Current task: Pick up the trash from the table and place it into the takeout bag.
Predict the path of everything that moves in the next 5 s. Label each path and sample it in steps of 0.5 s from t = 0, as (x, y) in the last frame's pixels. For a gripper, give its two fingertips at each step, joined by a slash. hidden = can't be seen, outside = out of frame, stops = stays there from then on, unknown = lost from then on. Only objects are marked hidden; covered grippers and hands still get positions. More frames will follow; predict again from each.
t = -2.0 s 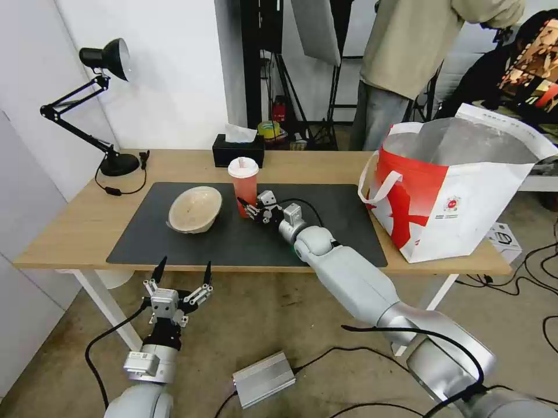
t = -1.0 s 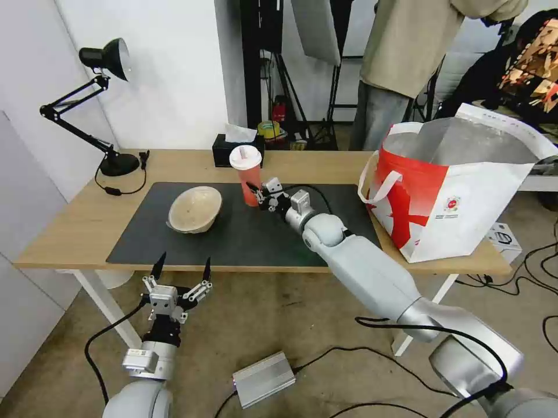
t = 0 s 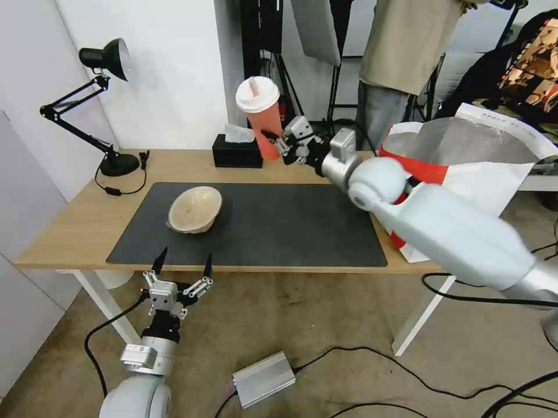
red cup with white lid: (262, 117) (293, 84) (341, 59) (380, 66) (420, 73) (452, 83) (468, 97) (460, 112) (452, 114) (450, 114) (456, 124)
robot's left gripper: (167, 251)/(211, 256) (168, 250)/(212, 256) (172, 250)/(216, 257) stops
robot's right gripper: (262, 133)/(262, 134) (287, 106)/(286, 107) (338, 79)/(337, 80) (392, 87)/(391, 87) (428, 89)/(427, 90) (451, 98)/(450, 99) (476, 111)/(475, 112) (470, 126)/(470, 126) (458, 120)/(457, 121) (460, 120)/(460, 121) (468, 130)/(467, 131)

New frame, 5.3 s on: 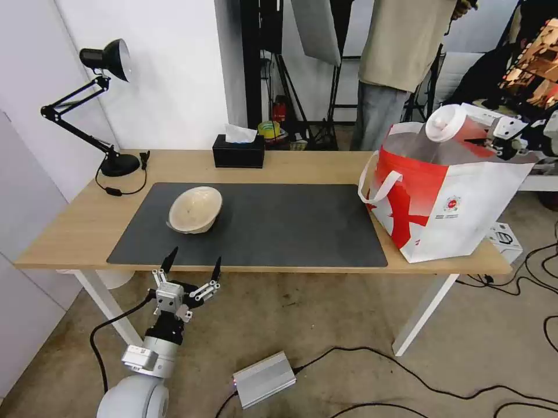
red cup with white lid: (460, 130) (449, 154) hidden hidden hidden hidden hidden hidden hidden hidden hidden
robot's left gripper: (177, 249)/(221, 259) (177, 250)/(221, 260) (177, 249)/(220, 259) (175, 246)/(219, 256) (175, 243)/(219, 254) (170, 243)/(216, 254) (167, 243)/(213, 253) stops
robot's right gripper: (470, 135)/(468, 138) (475, 128)/(463, 153) (484, 114)/(463, 154) (477, 96)/(451, 140) (474, 72)/(432, 115) (445, 59)/(397, 93) (430, 96)/(382, 121) (432, 131)/(384, 152) (427, 172)/(379, 191) (418, 203)/(371, 221) (409, 235)/(366, 255)

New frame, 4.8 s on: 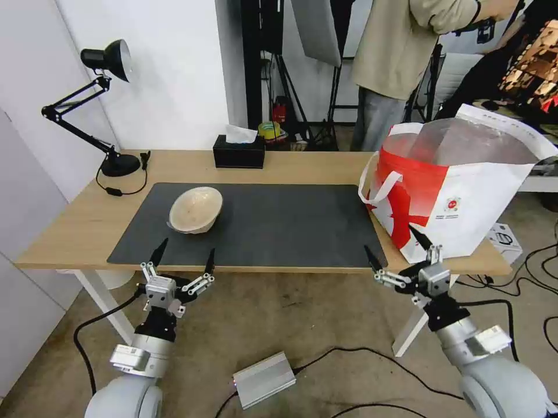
robot's left gripper: (167, 241)/(214, 251) (165, 240)/(212, 250) (165, 241)/(212, 250) (169, 234)/(216, 246) (163, 218)/(210, 234) (172, 210)/(213, 230) (179, 203)/(214, 227) (180, 195)/(213, 222) (184, 192)/(213, 221) (205, 200)/(230, 229) (218, 196)/(240, 226)
robot's right gripper: (411, 227)/(367, 247) (408, 242)/(366, 262) stops

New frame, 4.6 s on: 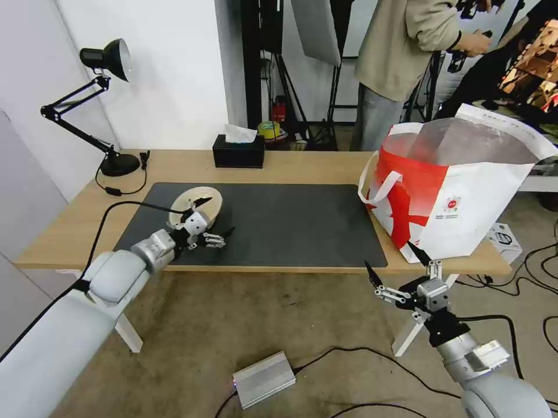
robot's left gripper: (209, 199)/(233, 228) (218, 196)/(240, 225) (214, 194)/(236, 224) (201, 196)/(222, 226) (196, 198)/(218, 229) (192, 199)/(214, 229) (191, 202)/(211, 231) (191, 204)/(211, 233) (192, 203)/(212, 231) (191, 204)/(211, 232) (196, 210)/(207, 226)

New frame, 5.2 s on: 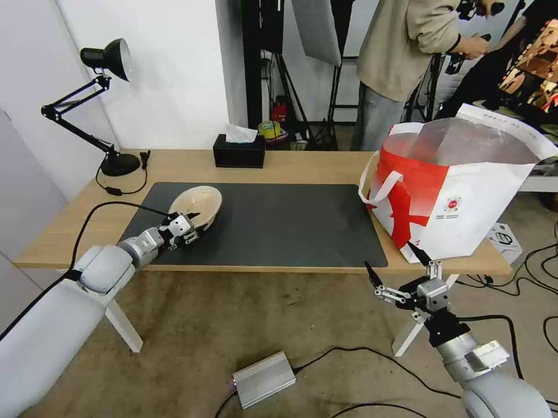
beige paper bowl: (195, 210) (193, 208) (192, 205) (196, 189) (221, 165) (261, 134) (306, 102) (358, 78) (392, 76) (407, 85) (419, 95)
robot's left gripper: (199, 214)/(205, 224) (203, 219)/(203, 220) (202, 215)/(202, 216) (203, 204)/(204, 204) (218, 182)/(218, 182) (265, 143)/(265, 143) (317, 117)/(317, 118) (360, 95)/(361, 95) (397, 97)/(397, 97) (430, 104)/(430, 104) (433, 122)/(433, 122)

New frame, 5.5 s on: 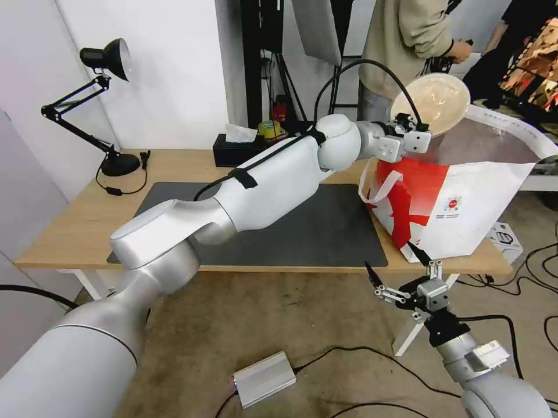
beige paper bowl: (431, 105) (425, 109) (423, 114) (423, 120) (424, 127) (425, 152) (426, 176) (432, 178) stops
robot's left gripper: (426, 132)/(426, 133) (420, 134)/(420, 135) (418, 140)/(418, 140) (417, 145)/(417, 146) (419, 142)/(415, 151) (426, 129)/(411, 161) (427, 124)/(408, 164) (437, 97)/(421, 143) (411, 76)/(413, 124) (375, 62)/(397, 104) (320, 61)/(354, 96)

